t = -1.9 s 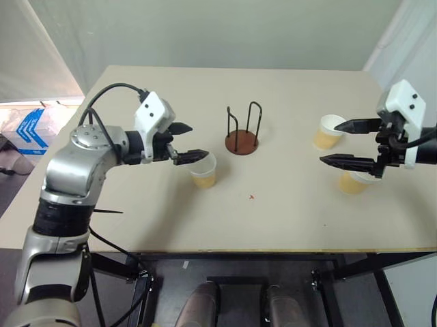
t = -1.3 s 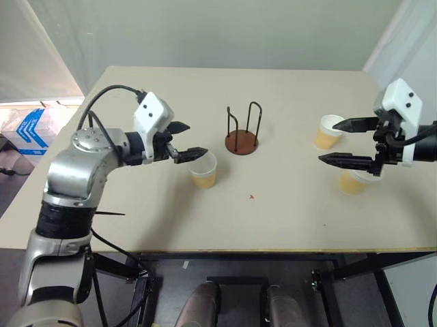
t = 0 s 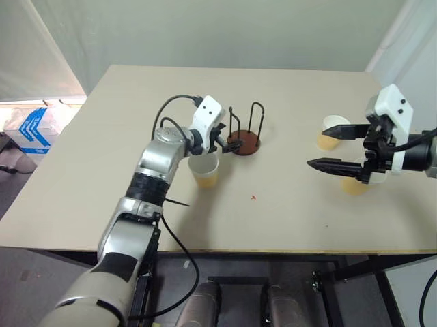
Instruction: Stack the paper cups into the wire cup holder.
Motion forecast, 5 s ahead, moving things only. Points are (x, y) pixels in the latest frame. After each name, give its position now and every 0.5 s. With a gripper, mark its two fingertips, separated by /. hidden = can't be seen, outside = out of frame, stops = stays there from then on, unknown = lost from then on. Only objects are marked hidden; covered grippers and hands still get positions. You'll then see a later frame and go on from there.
wire cup holder with round wooden base: (244, 131) (244, 131) (247, 134) (264, 147) (275, 174) (277, 180) stops
left gripper: (226, 125)/(244, 142) (235, 121)/(251, 135) (246, 124)/(255, 130) (265, 138)/(267, 141) (277, 165)/(278, 168) (269, 172)/(275, 182) (254, 156)/(264, 176) (243, 139)/(252, 164) (235, 130)/(245, 159) (234, 132)/(245, 160) (233, 134)/(244, 161)
right gripper: (321, 133)/(306, 161) (317, 131)/(302, 160) (319, 128)/(302, 157) (339, 130)/(322, 161) (342, 132)/(327, 166) (333, 131)/(319, 165) (331, 129)/(318, 158) (334, 125)/(321, 147) (333, 123)/(322, 138) (330, 126)/(321, 139) (326, 132)/(322, 138)

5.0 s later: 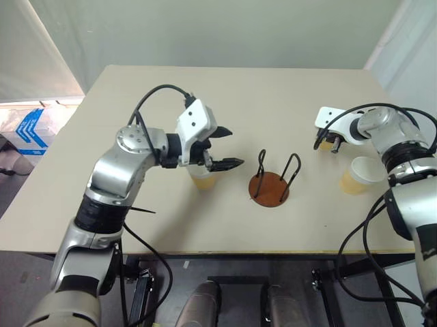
yellow and white paper cup: (330, 132) (326, 118) (303, 116) (286, 145) (281, 157) (275, 168) (272, 175) (272, 175) (272, 175) (277, 177) (281, 179)
yellow and white paper cup: (203, 170) (203, 170) (203, 170) (203, 170) (203, 170) (203, 170) (203, 170) (213, 161) (254, 140) (281, 143) (284, 151)
left gripper: (233, 134)/(244, 161) (227, 138)/(238, 165) (229, 133)/(234, 165) (227, 133)/(232, 164) (214, 143)/(217, 174) (201, 154)/(202, 183) (198, 165)/(197, 186) (213, 163)/(215, 169) (250, 135)/(255, 146) (280, 141)/(283, 152) (283, 152)/(285, 161)
right gripper: (326, 132)/(322, 138) (326, 121)/(323, 125) (309, 122)/(303, 132) (293, 151)/(289, 160) (297, 141)/(291, 156) (302, 130)/(294, 152) (306, 126)/(296, 151) (316, 136)/(306, 161) (324, 153)/(314, 179) (332, 162)/(318, 187) (337, 163)/(323, 188)

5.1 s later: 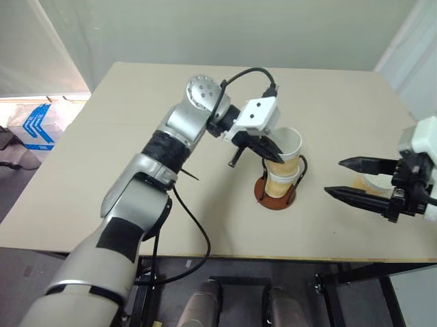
yellow and white paper cup: (284, 152) (288, 167) (284, 174) (282, 174) stops
yellow and white paper cup: (361, 176) (361, 176) (361, 176) (361, 176) (362, 177) (362, 178) (340, 157) (303, 142) (286, 158) (279, 169) (279, 169)
left gripper: (283, 153)/(284, 163) (288, 170)/(283, 181) (279, 145)/(266, 176) (246, 124)/(245, 156) (240, 125)/(241, 156) (234, 126)/(237, 156) (222, 123)/(225, 154) (213, 126)/(215, 157) (209, 130)/(211, 161) (199, 125)/(208, 152) (180, 105)/(200, 123)
right gripper: (338, 163)/(324, 188) (383, 137)/(364, 163) (382, 151)/(366, 178) (380, 170)/(368, 197) (372, 175)/(363, 194) (364, 180)/(357, 191) (345, 162)/(336, 172) (311, 147)/(301, 160) (297, 143)/(291, 158) (320, 90)/(308, 111) (352, 130)/(335, 138)

